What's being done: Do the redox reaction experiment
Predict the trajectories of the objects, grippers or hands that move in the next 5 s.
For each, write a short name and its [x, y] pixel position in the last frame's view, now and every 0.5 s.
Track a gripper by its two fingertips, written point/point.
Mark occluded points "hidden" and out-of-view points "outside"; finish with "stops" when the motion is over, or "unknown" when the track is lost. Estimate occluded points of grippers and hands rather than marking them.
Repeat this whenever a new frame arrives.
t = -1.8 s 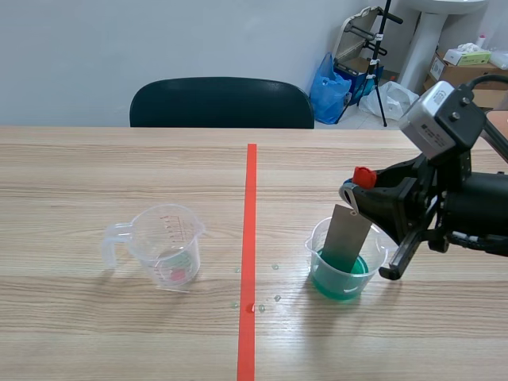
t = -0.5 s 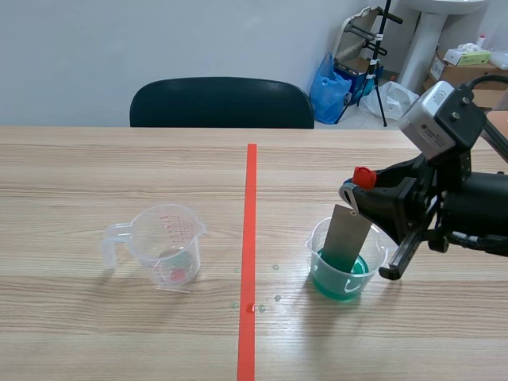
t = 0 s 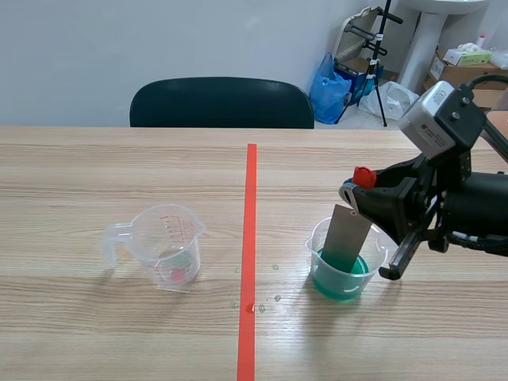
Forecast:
metal plate with red clip: [348, 229] [348, 229] [348, 229] [348, 229] [348, 229] [348, 229] [356, 200] [374, 180] [379, 170] [381, 164] [383, 158]
robot's right gripper: [349, 187]/[350, 186] [349, 187]/[350, 186] [349, 187]/[350, 186] [349, 187]/[350, 186] [349, 187]/[350, 186] [349, 186]/[350, 184] [362, 142]/[363, 141] [382, 118]/[383, 116] [379, 108]/[380, 107] [390, 82]/[392, 80] [390, 82]/[392, 80]

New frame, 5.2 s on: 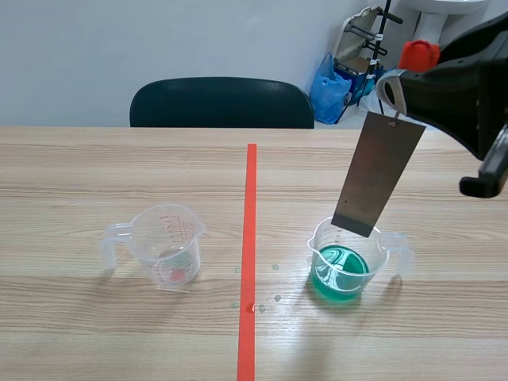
robot's left gripper: outside outside outside outside outside outside outside outside outside outside [64, 228]/[64, 228]

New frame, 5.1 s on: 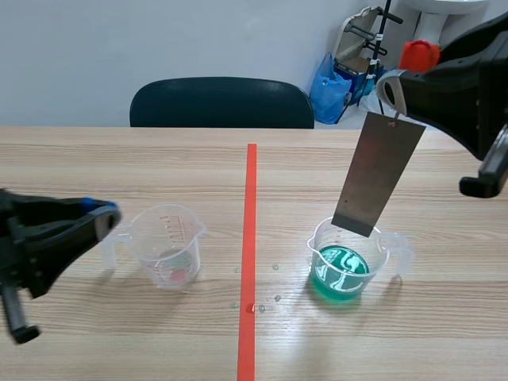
robot's left gripper: [110, 213]/[110, 213] [293, 184]/[293, 184] [329, 198]/[329, 198] [329, 195]/[329, 195] [188, 208]/[188, 208] outside outside outside stops

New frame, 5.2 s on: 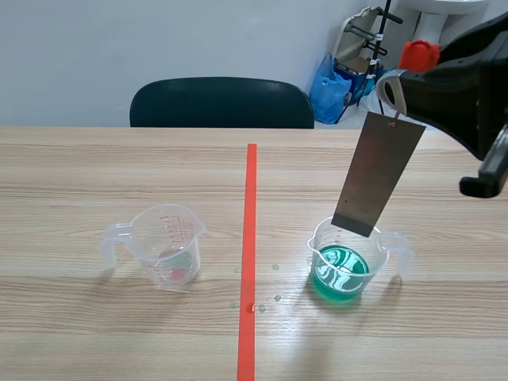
metal plate with red clip: [383, 156] [383, 156] [383, 156] [385, 156] [387, 156] [326, 124] [256, 113] [183, 121] [145, 134] [136, 140] [133, 144]
robot's right gripper: [390, 82]/[392, 80] [390, 82]/[392, 80] [390, 82]/[392, 80] [390, 82]/[392, 80] [392, 80]/[393, 78] [334, 53]/[335, 51] [246, 40]/[247, 39] [156, 44]/[158, 43] [116, 57]/[118, 56] [105, 75]/[107, 74] [101, 74]/[103, 73]

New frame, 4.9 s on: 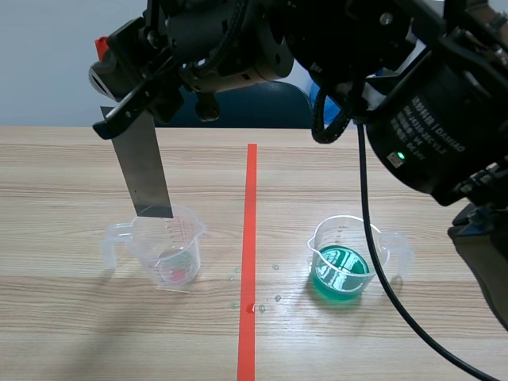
metal plate with red clip: [133, 144] [132, 145] [132, 145] [132, 144] [132, 144] [132, 144] [132, 144] [132, 144] [132, 144] [135, 147] [145, 158]
robot's right gripper: [101, 74]/[103, 73] [101, 74]/[103, 73] [101, 74]/[103, 73] [101, 74]/[103, 73] [101, 74]/[103, 73] [101, 74]/[103, 73] [101, 74]/[103, 73] [101, 74]/[103, 73] [101, 74]/[103, 73] [101, 74]/[103, 73] [123, 92]/[125, 91]

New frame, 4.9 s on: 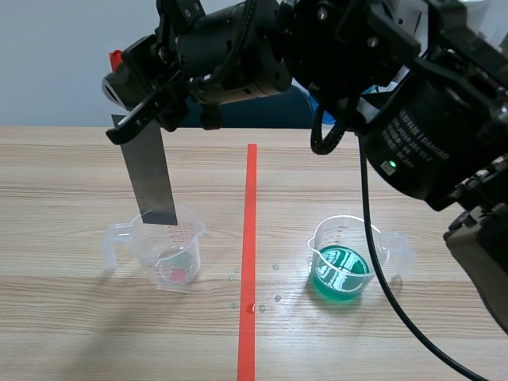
metal plate with red clip: [143, 153] [151, 170] [158, 186] [164, 200] [161, 209] [147, 236] [141, 243] stops
robot's right gripper: [114, 83]/[116, 82] [126, 136]/[128, 134] [134, 146]/[135, 145] [142, 156]/[142, 155] [143, 158]/[144, 156] [119, 219]/[143, 157] [119, 225]/[146, 154] stops

